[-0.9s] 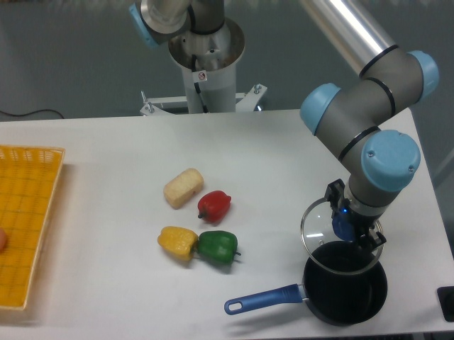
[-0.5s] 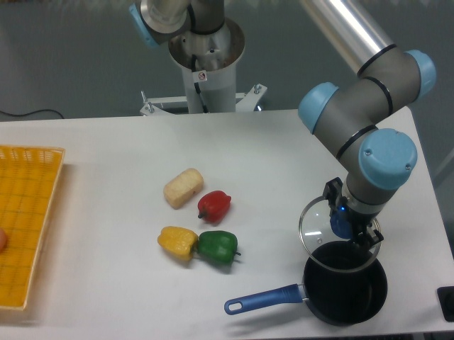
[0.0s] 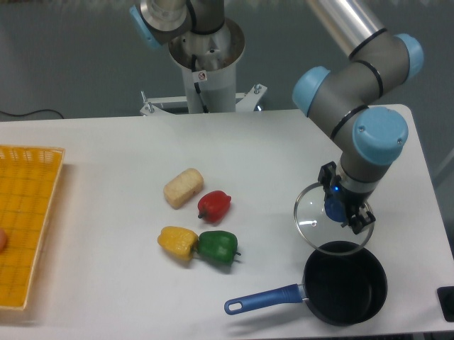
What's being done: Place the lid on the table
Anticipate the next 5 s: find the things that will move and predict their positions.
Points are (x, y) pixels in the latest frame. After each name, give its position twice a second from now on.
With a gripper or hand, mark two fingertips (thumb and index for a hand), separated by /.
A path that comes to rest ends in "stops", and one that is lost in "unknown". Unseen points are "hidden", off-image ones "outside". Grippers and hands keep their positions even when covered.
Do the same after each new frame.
glass lid with blue knob: (333, 217) (336, 195) (337, 185) (336, 181) (330, 182) (317, 185) (304, 188) (304, 192) (305, 196) stops
gripper: (343, 223)/(330, 204) (344, 198)/(332, 180) (345, 188)/(334, 171) (344, 184)/(333, 167) (340, 186)/(329, 169) (327, 185)/(316, 169) (309, 191)/(299, 175) (309, 194)/(298, 178) (312, 199)/(301, 183) stops

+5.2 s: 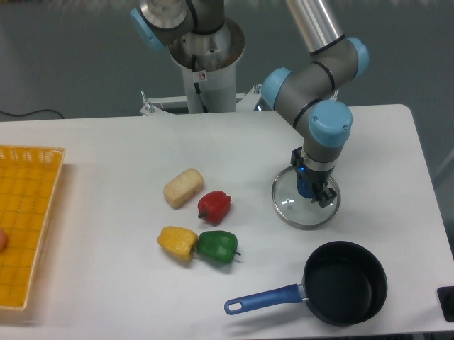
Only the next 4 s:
black saucepan with blue handle: (329, 285) (329, 285) (329, 285) (329, 285) (329, 285) (329, 285) (329, 285) (319, 283) (304, 280)
human hand: outside outside outside outside outside (274, 339)/(265, 316) (254, 306)/(259, 295) (241, 302)/(247, 293) (226, 297)/(232, 290)
gripper: (313, 199)/(302, 183) (313, 199)/(302, 183) (313, 199)/(302, 184) (315, 201)/(301, 181) (315, 202)/(301, 181) (321, 204)/(301, 176) (331, 195)/(310, 167) (336, 187)/(314, 156) (335, 190)/(313, 158)

